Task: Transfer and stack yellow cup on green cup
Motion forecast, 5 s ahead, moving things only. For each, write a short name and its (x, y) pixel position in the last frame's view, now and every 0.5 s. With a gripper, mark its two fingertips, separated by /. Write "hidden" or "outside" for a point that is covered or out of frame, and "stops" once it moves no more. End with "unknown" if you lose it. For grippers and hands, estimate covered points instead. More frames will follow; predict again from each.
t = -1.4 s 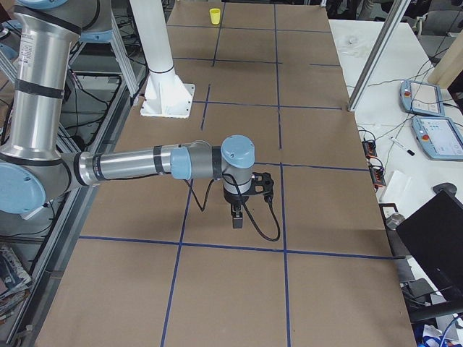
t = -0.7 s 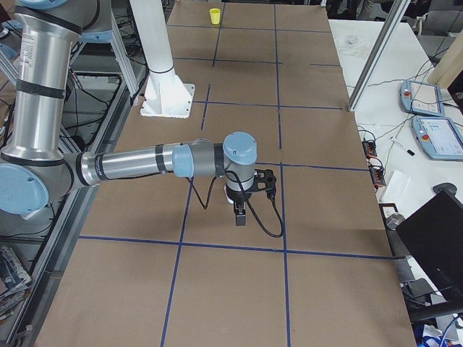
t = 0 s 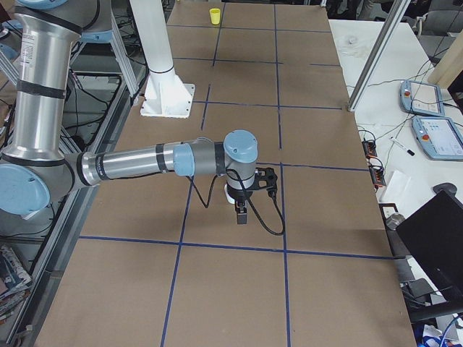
robot's left gripper: outside outside/(256, 3) (236, 3)/(244, 11) (219, 4)/(231, 10) (212, 6)/(225, 7) (209, 10)/(222, 10) (208, 14)/(220, 15) (206, 18)/(218, 20) (207, 16)/(218, 18) stops

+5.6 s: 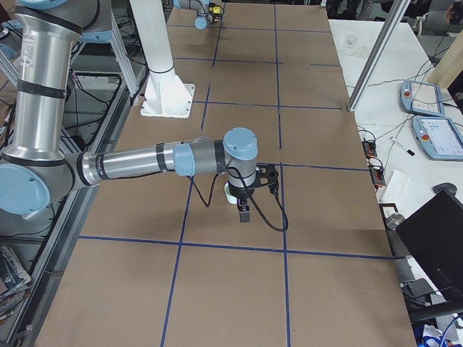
yellow cup: (217, 12) (221, 6) hidden hidden hidden hidden hidden (308, 34) hidden hidden hidden
robot's left gripper: (211, 12)/(219, 14) (214, 5)/(222, 7) outside/(237, 3) outside outside outside (317, 8)/(317, 14) (312, 32)/(312, 39) (307, 49)/(307, 57) (300, 63)/(301, 71) (294, 70)/(295, 78)
robot's right gripper: (241, 196)/(244, 219) (241, 196)/(244, 220) (240, 197)/(242, 221) (239, 198)/(242, 221) (239, 198)/(242, 221) (240, 198)/(242, 221) (241, 196)/(244, 219) (250, 184)/(253, 207) (268, 153)/(270, 173) (279, 103)/(279, 121) (288, 73)/(286, 89)

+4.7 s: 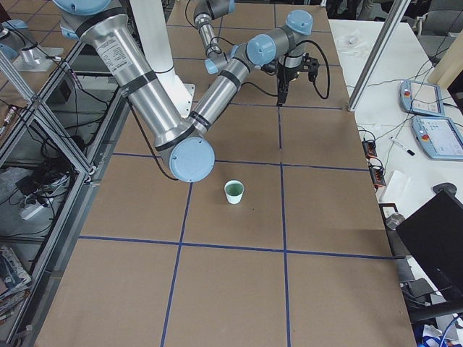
yellow cup: hidden hidden (289, 74) (289, 74) (289, 74) (289, 74) (289, 74) (290, 72) (293, 68) (304, 57) (316, 46)
robot's left gripper: (296, 67)/(298, 75) (293, 72)/(294, 79) (292, 72)/(293, 80) (292, 72)/(293, 80) (292, 73)/(293, 80) (292, 72)/(293, 80) (292, 72)/(293, 80) (292, 72)/(293, 80) (290, 70)/(291, 81) (289, 71)/(290, 82) (292, 61)/(291, 73)
robot's right gripper: (281, 89)/(280, 105) (295, 63)/(294, 77) (300, 52)/(300, 64) (292, 63)/(293, 73) (290, 69)/(292, 78) (287, 73)/(289, 79) (287, 74)/(288, 78) (288, 75)/(288, 75) (292, 68)/(293, 69) (309, 44)/(309, 45) (318, 46)/(317, 47)

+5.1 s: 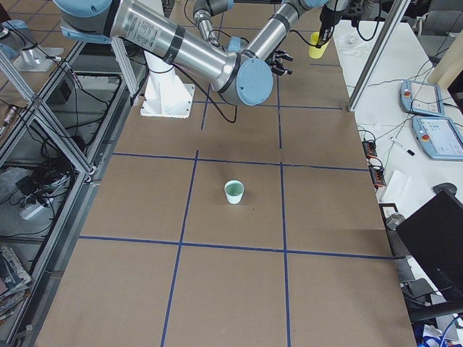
yellow cup: (318, 45) (297, 80) (277, 115) (257, 150) (249, 161) (242, 171) (236, 181) (234, 187) (234, 190) (234, 190) hidden
robot's left gripper: (293, 58)/(292, 70) (307, 44)/(305, 55) (309, 39)/(307, 49) (299, 38)/(299, 45) (293, 37)/(293, 43) (293, 37)/(293, 43) (293, 37)/(293, 43) (293, 37)/(293, 43) (293, 37)/(293, 42) (292, 37)/(291, 43) (291, 27)/(287, 35)
robot's right gripper: (317, 49)/(317, 49) (309, 77)/(309, 77) (292, 113)/(292, 113) (261, 152)/(261, 153) (244, 174)/(244, 175) (241, 181)/(241, 181) (240, 182)/(240, 183) (239, 182)/(240, 183) (239, 174)/(242, 188) (240, 184)/(245, 206) (225, 207)/(228, 231)

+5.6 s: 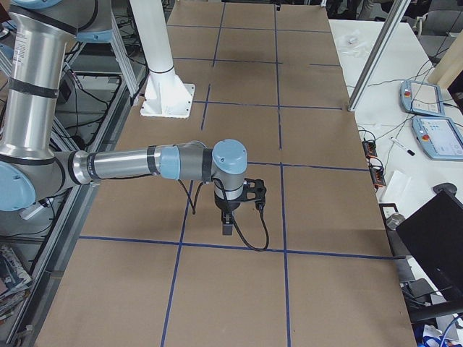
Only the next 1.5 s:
robot's left gripper: (280, 3)/(276, 9) outside outside outside

